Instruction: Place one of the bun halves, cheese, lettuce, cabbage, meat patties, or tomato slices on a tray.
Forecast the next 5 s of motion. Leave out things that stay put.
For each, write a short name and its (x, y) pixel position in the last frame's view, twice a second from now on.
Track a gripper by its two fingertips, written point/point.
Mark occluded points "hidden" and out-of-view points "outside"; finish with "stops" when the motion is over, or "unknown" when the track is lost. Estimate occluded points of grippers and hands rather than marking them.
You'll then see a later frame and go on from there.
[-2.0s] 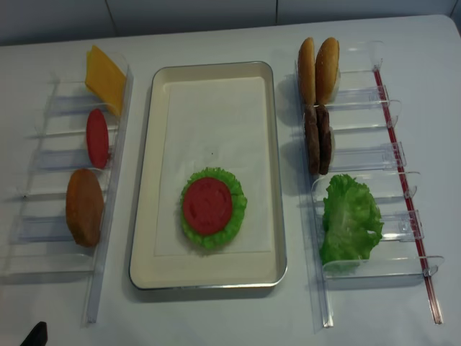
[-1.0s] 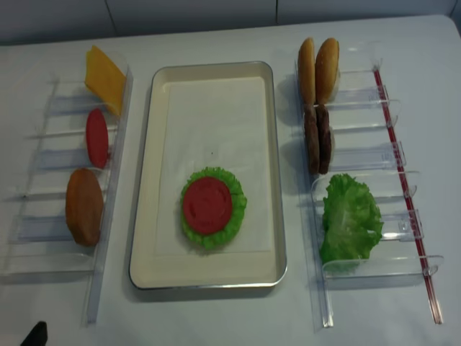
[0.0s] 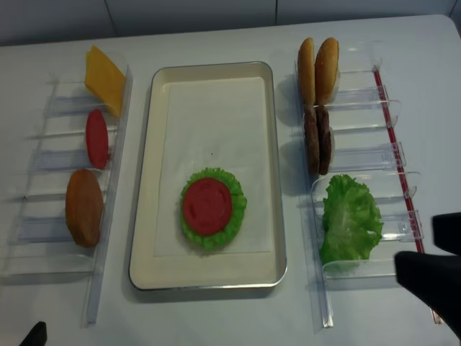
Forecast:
brown meat patty: (311, 141) (311, 141) (311, 141) (311, 141) (311, 141) (311, 141) (311, 141) (311, 141) (311, 141) (312, 141) (309, 126)
right gripper: (396, 262)/(434, 225) (361, 222)/(393, 196) (331, 186)/(362, 170) (306, 154)/(337, 145) (290, 130)/(322, 125) (289, 126)/(323, 122) (286, 124)/(320, 121) (286, 123)/(319, 120) (290, 133)/(318, 130) (305, 133)/(319, 132) (303, 117)/(315, 116)

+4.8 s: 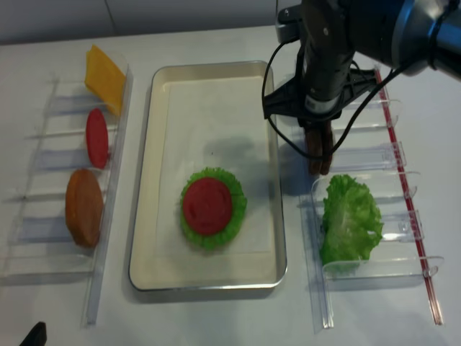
brown meat patty: (313, 140) (303, 108) (279, 151) (255, 194) (217, 202) (198, 197) (199, 194) (203, 194) (206, 197) (210, 202) (210, 202)
right gripper: (307, 133)/(319, 132) (297, 96)/(309, 95) (274, 134)/(285, 136) (252, 172)/(261, 176) (217, 180)/(225, 185) (200, 176)/(207, 181) (203, 173)/(209, 178) (207, 173)/(214, 179) (211, 177)/(217, 183) (205, 179)/(223, 188) (206, 175)/(226, 179)

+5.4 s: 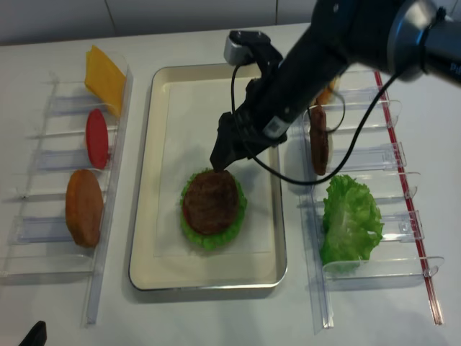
right gripper: (215, 167)/(236, 161) outside outside outside (408, 150)/(434, 174) (455, 244)/(460, 241) outside outside outside outside outside

